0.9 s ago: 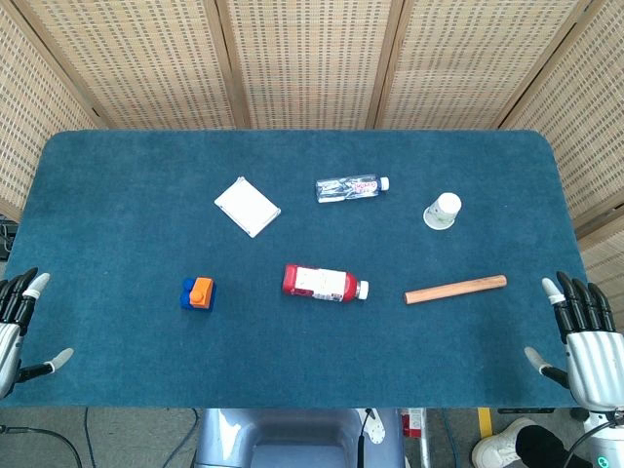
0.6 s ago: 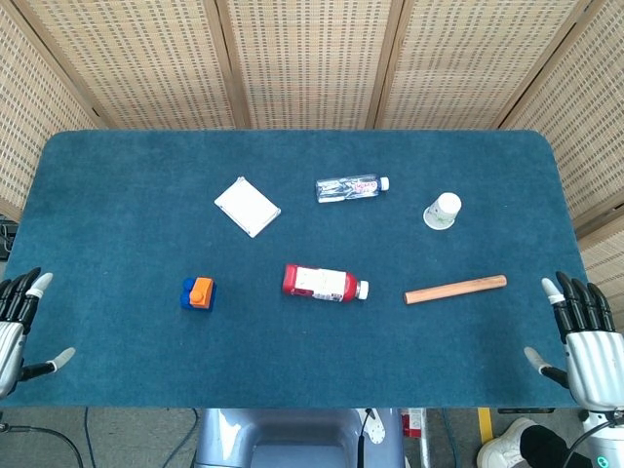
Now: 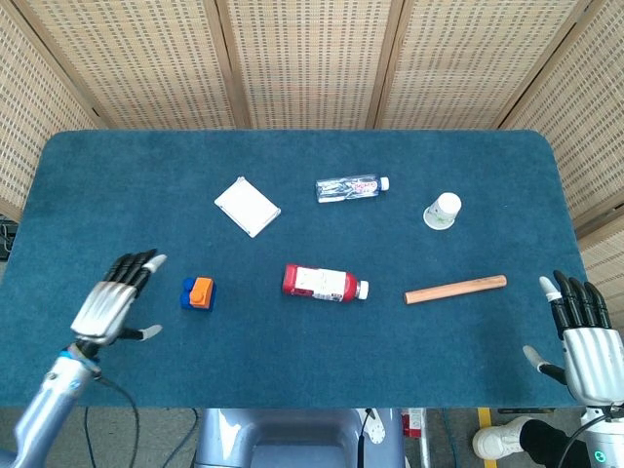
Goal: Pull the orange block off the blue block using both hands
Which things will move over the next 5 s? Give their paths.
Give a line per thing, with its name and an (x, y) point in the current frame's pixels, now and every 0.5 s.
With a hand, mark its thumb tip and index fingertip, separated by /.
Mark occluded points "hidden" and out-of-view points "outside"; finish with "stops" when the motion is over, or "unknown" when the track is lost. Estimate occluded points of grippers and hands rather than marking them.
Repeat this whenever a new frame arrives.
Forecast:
orange block: (201, 292) (201, 292) (201, 292) (199, 289) (195, 278) (179, 259) (177, 243) (204, 231) (255, 235) (274, 240) (278, 247)
blue block: (198, 294) (198, 294) (198, 294) (196, 293) (204, 283) (196, 264) (202, 246) (233, 232) (284, 237) (301, 245) (305, 255)
left robot hand: (160, 328)/(165, 256) (193, 316)/(205, 260) (201, 312)/(211, 263) (198, 306)/(202, 274) (192, 292)/(192, 271) (176, 273)/(171, 254) (172, 253)/(168, 237) (195, 240)/(197, 224) (247, 241)/(247, 226) (266, 246)/(266, 232) (269, 253)/(270, 239)
right robot hand: (525, 347)/(541, 278) (527, 346)/(544, 277) (526, 345)/(542, 276) (526, 344)/(542, 276) (524, 346)/(540, 277) (520, 347)/(535, 278) (503, 338)/(512, 269) (455, 312)/(454, 240) (411, 280)/(403, 205) (366, 278)/(344, 207) (327, 288)/(295, 223)

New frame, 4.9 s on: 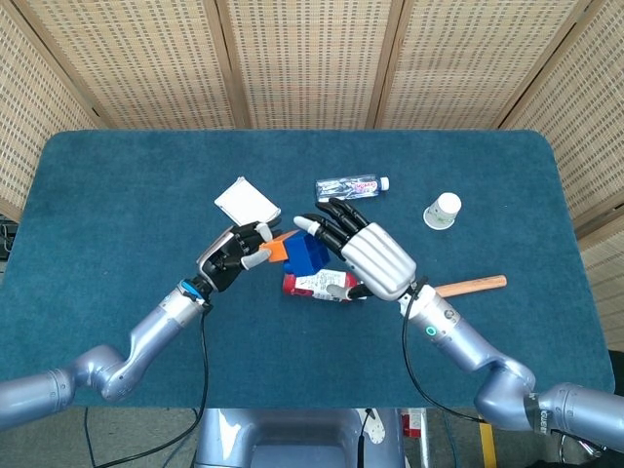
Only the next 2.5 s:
orange block: (278, 247) (277, 250) (275, 251) (258, 238) (205, 235) (174, 241)
blue block: (305, 254) (305, 259) (307, 261) (321, 253) (365, 254) (379, 263)
left robot hand: (269, 253)/(270, 239) (270, 254)/(271, 240) (267, 253)/(269, 240) (245, 244)/(245, 231) (197, 244)/(194, 228) (158, 245)/(161, 228)
right robot hand: (329, 289)/(295, 220) (320, 286)/(294, 231) (316, 282)/(296, 238) (331, 274)/(312, 230) (371, 272)/(354, 233) (392, 277)/(364, 221)

